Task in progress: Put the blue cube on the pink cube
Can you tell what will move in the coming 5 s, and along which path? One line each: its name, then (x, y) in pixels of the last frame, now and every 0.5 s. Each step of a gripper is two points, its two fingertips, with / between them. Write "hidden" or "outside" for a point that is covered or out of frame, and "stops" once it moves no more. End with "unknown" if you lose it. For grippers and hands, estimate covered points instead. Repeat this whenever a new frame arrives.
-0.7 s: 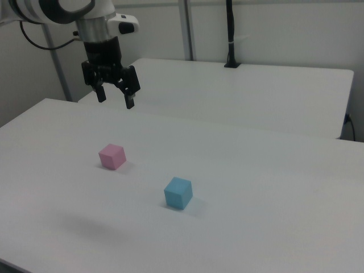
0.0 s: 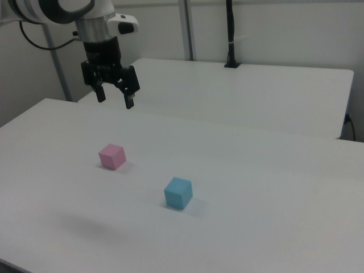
blue cube: (179, 193) (179, 193) (179, 193) (179, 193) (179, 193) (179, 193) (167, 182) (145, 162) (130, 153) (115, 145) (106, 141)
black robot gripper: (102, 101)/(130, 107) (114, 113)/(143, 118) (127, 124)/(157, 128) (139, 139)/(169, 142) (149, 158)/(178, 161) (160, 176)/(186, 181) (154, 174)/(177, 179) (135, 154)/(153, 159) (121, 145)/(137, 151) (106, 137)/(121, 142) (97, 128)/(113, 133)

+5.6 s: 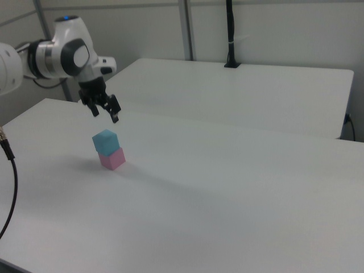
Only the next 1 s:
black robot gripper: (96, 115)/(115, 122) (102, 103)/(121, 109) (105, 96)/(124, 102)

